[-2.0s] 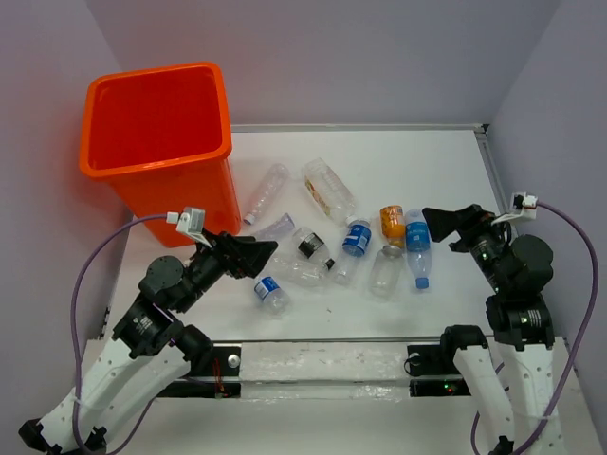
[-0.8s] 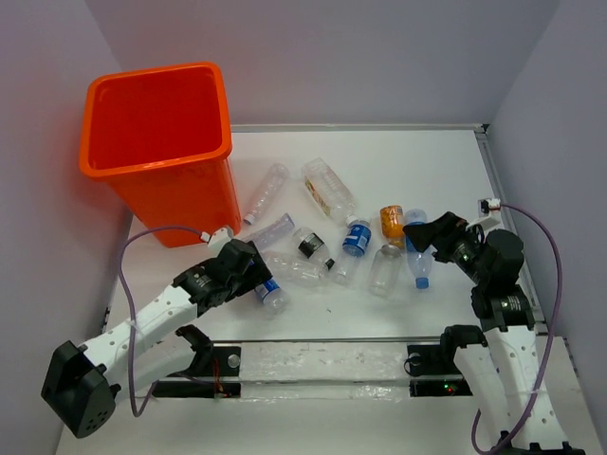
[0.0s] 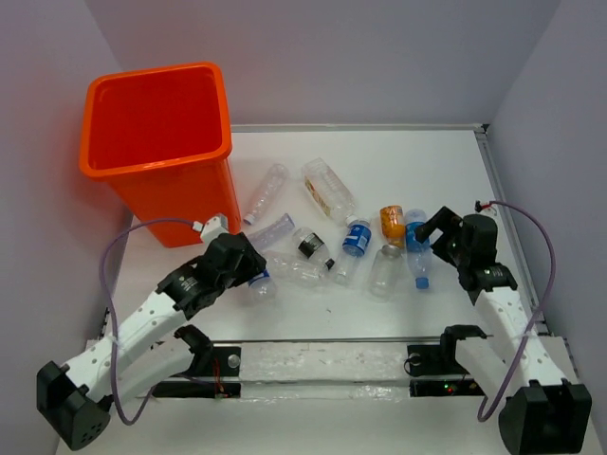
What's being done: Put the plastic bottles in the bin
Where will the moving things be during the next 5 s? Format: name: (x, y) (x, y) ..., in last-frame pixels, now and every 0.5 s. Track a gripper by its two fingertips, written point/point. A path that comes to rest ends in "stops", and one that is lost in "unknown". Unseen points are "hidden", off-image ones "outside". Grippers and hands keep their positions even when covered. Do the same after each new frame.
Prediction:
small bottle with blue label and blue cap: (257, 275) (232, 150) (166, 92) hidden hidden hidden hidden hidden hidden hidden hidden
tall bottle with light blue label: (417, 247) (417, 247) (421, 246) (436, 229) (426, 171) (291, 90) (202, 72) (176, 144) hidden hidden hidden
robot's left gripper: (246, 268)/(263, 259) (221, 144)/(243, 134) (136, 81)/(158, 63) (134, 100)/(169, 76) (218, 175)/(250, 171) (250, 258)/(271, 246) (258, 273)/(275, 257) (262, 273)/(279, 257) (262, 271)/(278, 252) (269, 264)/(282, 249) (273, 272)/(288, 258)
robot's right gripper: (417, 228)/(441, 245) (412, 232)/(438, 248) (415, 233)/(435, 245) (437, 216)/(452, 227) (433, 167)/(445, 173) (271, 58)/(286, 53) (185, 71)/(202, 62) (171, 106)/(202, 89) (308, 155)/(339, 131) (336, 248)/(366, 241) (380, 244)/(412, 251)

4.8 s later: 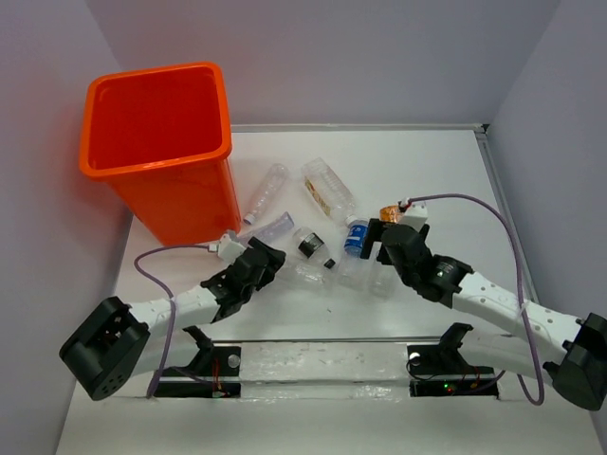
clear bottle with white cap: (292, 268) (300, 270) (250, 175) (188, 113) hidden hidden hidden hidden hidden hidden hidden
clear jar with silver lid: (385, 271) (385, 271) (390, 272) (393, 268) (383, 230) (318, 137) (221, 99) hidden hidden hidden hidden
robot's left gripper: (268, 268)/(282, 252) (274, 273)/(290, 260) (220, 174)/(241, 159) (130, 82)/(157, 56) (129, 107)/(162, 80) (166, 159)/(199, 146) (233, 240)/(256, 235) (259, 260)/(281, 256) (285, 266)/(313, 263) (298, 256)/(328, 248) (289, 244)/(317, 233)
robot's right gripper: (364, 238)/(397, 242) (377, 256)/(408, 263) (377, 268)/(401, 275) (380, 261)/(403, 268) (379, 241)/(403, 246) (301, 138)/(326, 133) (193, 90)/(218, 77) (157, 122)/(186, 99) (251, 126)/(281, 105) (388, 190)/(418, 193) (391, 212)/(420, 219)

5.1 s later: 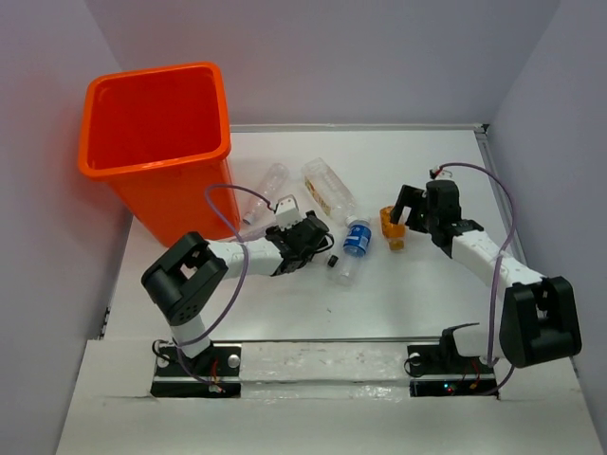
small bottle with black label: (316, 246) (316, 242) (281, 154) (164, 107) (157, 134) (178, 157) hidden hidden hidden hidden hidden
small orange bottle: (393, 226) (397, 223) (412, 204) (398, 197) (287, 150) (204, 102) hidden hidden hidden hidden hidden
bottle with blue label and white cap: (354, 250) (356, 251) (358, 251) (357, 251) (354, 250) (354, 250) (354, 250) (354, 250) (354, 250) (353, 251) (314, 223)
robot's left gripper: (291, 245)/(317, 235) (296, 241)/(319, 234) (249, 142)/(277, 130) (118, 102)/(147, 72) (145, 152)/(175, 133) (205, 241)/(229, 230) (217, 249)/(240, 238) (272, 260)/(300, 257) (334, 243)/(364, 250) (337, 252)/(358, 258) (306, 234)/(326, 237)
robot's right gripper: (391, 213)/(419, 221) (383, 218)/(403, 223) (402, 192)/(422, 197) (387, 186)/(405, 187) (273, 139)/(293, 128) (187, 98)/(208, 87) (163, 115)/(194, 97) (312, 129)/(344, 114) (385, 199)/(415, 201) (392, 206)/(422, 210) (387, 210)/(411, 211)

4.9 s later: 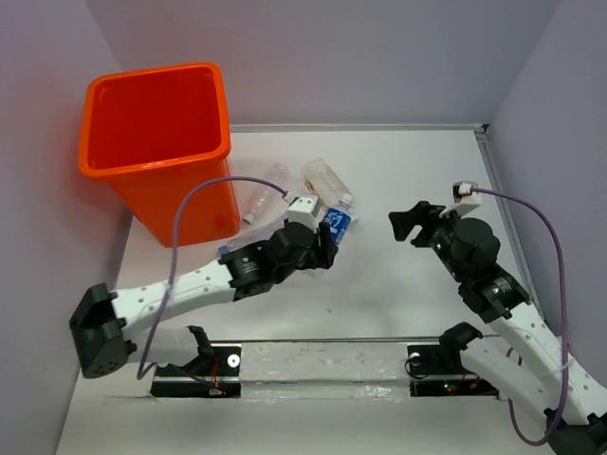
bottle with blue label and white cap: (330, 234) (250, 182) (183, 124) (155, 81) (140, 84) hidden hidden hidden hidden hidden hidden
crumpled clear bottle with blue cap: (258, 236) (258, 236) (258, 236) (258, 240) (276, 250) (289, 225) (255, 131) (206, 127) hidden hidden hidden
robot's left gripper: (316, 244)/(336, 248) (248, 197)/(270, 196) (184, 140)/(209, 130) (149, 91)/(172, 77) (140, 105)/(160, 88) (150, 136)/(179, 116) (180, 198)/(211, 193) (217, 225)/(244, 228) (228, 215)/(255, 224) (275, 209)/(307, 218) (284, 175)/(315, 180)
robot's right gripper: (391, 212)/(416, 213) (302, 231)/(329, 235) (270, 208)/(295, 220) (277, 219)/(296, 229) (299, 232)/(308, 235) (327, 202)/(338, 204) (321, 82)/(337, 83) (201, 90)/(226, 80) (230, 115)/(270, 90) (352, 174)/(385, 167) (370, 202)/(398, 200)

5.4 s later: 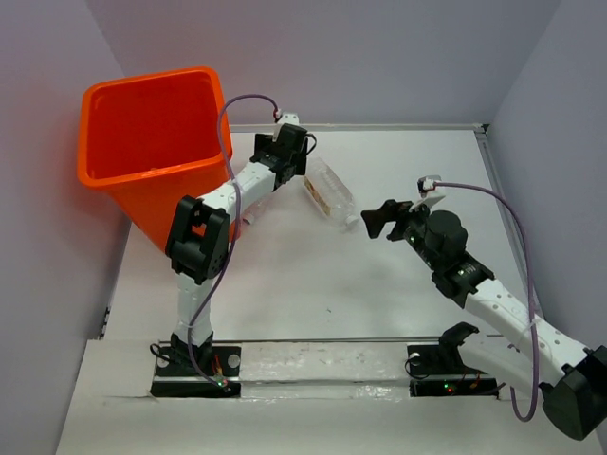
orange plastic bin: (158, 156) (158, 156) (158, 156) (148, 168) stops
slim clear bottle with white cap: (267, 192) (267, 192) (272, 198) (286, 186) (300, 152) (228, 128) (158, 125) (174, 179) (174, 184) (174, 184) hidden
large clear bottle with fruit label: (329, 192) (329, 192) (329, 192) (329, 192) (329, 192) (332, 192) (330, 182) (293, 131) (211, 88) (164, 114) (163, 151)
robot's left gripper: (264, 163)/(293, 165) (265, 178)/(292, 183) (272, 183)/(283, 185) (287, 167)/(302, 167) (304, 126)/(322, 128) (140, 41)/(164, 31) (124, 108)/(154, 90) (131, 107)/(170, 89) (147, 190)/(182, 189) (212, 237)/(238, 238) (208, 229)/(235, 231)
robot's right gripper: (361, 212)/(389, 207) (348, 208)/(377, 202) (335, 185)/(362, 174) (318, 176)/(342, 163) (315, 191)/(338, 178) (321, 201)/(343, 186) (325, 191)/(346, 180) (274, 141)/(300, 122) (189, 102)/(216, 78) (145, 134)/(170, 111) (150, 125)/(181, 98)

